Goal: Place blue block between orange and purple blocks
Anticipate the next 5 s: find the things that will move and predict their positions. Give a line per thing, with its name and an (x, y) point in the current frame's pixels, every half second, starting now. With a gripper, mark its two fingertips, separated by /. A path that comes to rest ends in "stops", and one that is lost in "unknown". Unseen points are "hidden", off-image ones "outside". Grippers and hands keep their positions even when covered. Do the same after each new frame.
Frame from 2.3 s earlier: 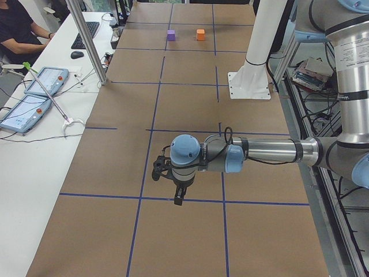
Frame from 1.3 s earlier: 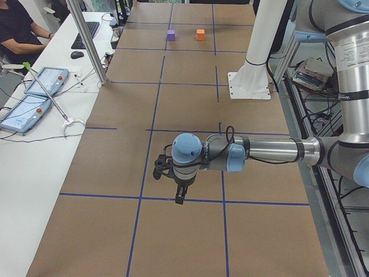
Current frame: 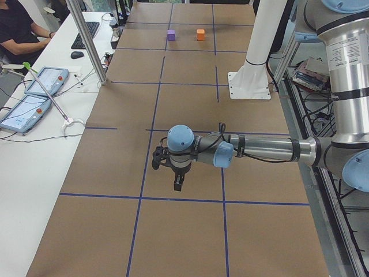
light blue block: hidden hidden (178, 148) (176, 136) (174, 125) (176, 108) (182, 86) (183, 81) stops
robot's left gripper: (179, 186)/(183, 167) (176, 164)/(178, 148) (178, 156)/(180, 142) (179, 157)/(181, 143) (177, 143)/(178, 134) (177, 106)/(178, 99) (184, 86)/(185, 81) (184, 83)/(186, 78) (185, 83)/(187, 75) (181, 76)/(183, 67) (173, 89)/(176, 78)
robot's right gripper: (195, 2)/outside (195, 3)/outside (195, 3)/outside (195, 3)/outside (195, 3)/outside (195, 3)/outside (195, 4)/outside (195, 5)/(193, 1) (195, 6)/(193, 2) (188, 8)/(186, 5) (181, 27)/(180, 23)

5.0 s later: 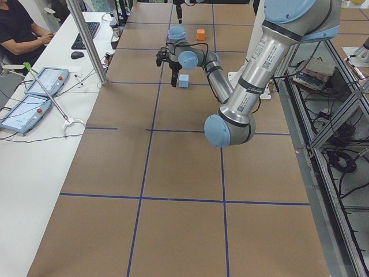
light blue block: (183, 81) hidden hidden hidden hidden hidden hidden (182, 38) (184, 33) stops
robot's left gripper: (174, 88)/(176, 76) (174, 112)/(178, 100) (181, 124)/(186, 111) stops
robot's right gripper: (181, 25)/(180, 21) (182, 50)/(183, 43) (178, 69)/(179, 61) (178, 81)/(179, 72) (182, 83)/(183, 75) (184, 84)/(184, 77) (180, 71)/(180, 66) (182, 48)/(182, 44) (186, 33)/(185, 29) stops

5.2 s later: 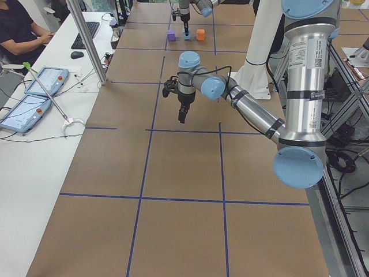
robot's left gripper: (182, 123)/(187, 110) (183, 122)/(187, 109) (183, 122)/(187, 109) (183, 123)/(187, 110) (176, 132)/(182, 118) (170, 162)/(177, 146) (166, 189)/(173, 170) (185, 190)/(191, 170) (207, 184)/(212, 164) (206, 182)/(211, 163) (207, 192)/(210, 172)
robot's right gripper: (188, 36)/(188, 32) (188, 36)/(188, 33) (188, 37)/(188, 31) (185, 30)/(185, 24) (184, 10)/(184, 5) (187, 1)/outside (191, 0)/outside (200, 0)/outside stops

